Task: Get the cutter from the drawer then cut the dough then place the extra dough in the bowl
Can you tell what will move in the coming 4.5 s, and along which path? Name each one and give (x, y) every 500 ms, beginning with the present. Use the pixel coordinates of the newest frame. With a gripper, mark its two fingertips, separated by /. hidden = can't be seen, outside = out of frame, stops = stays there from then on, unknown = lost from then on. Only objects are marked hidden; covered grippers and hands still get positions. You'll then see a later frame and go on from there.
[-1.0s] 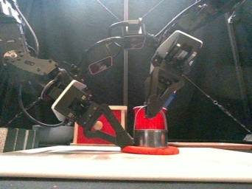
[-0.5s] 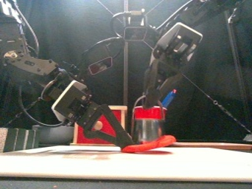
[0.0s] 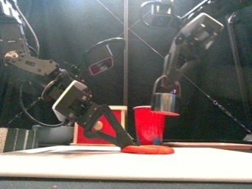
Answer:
round metal cutter with handle: (166, 99) (208, 126) (212, 134) stops
red dough: (148, 150) (146, 143) (145, 148) (145, 149) (145, 149) (143, 144) (128, 112) (100, 80) (67, 92) (56, 114)
left gripper: (127, 148)/(134, 145) (131, 131)/(135, 128) (130, 116)/(135, 111) (129, 129)/(135, 126) (127, 142)/(134, 140) (131, 133)/(136, 131) (124, 92)/(128, 89) (99, 59)/(101, 57) (71, 75)/(73, 74) (61, 98)/(64, 96)
right gripper: (163, 85)/(167, 88) (200, 110)/(206, 113) (196, 111)/(205, 109) (196, 114)/(205, 111) (196, 116)/(206, 114) (196, 117)/(206, 115) (196, 117)/(206, 116) (196, 117)/(206, 116) (195, 118)/(205, 116) (193, 118)/(203, 115)

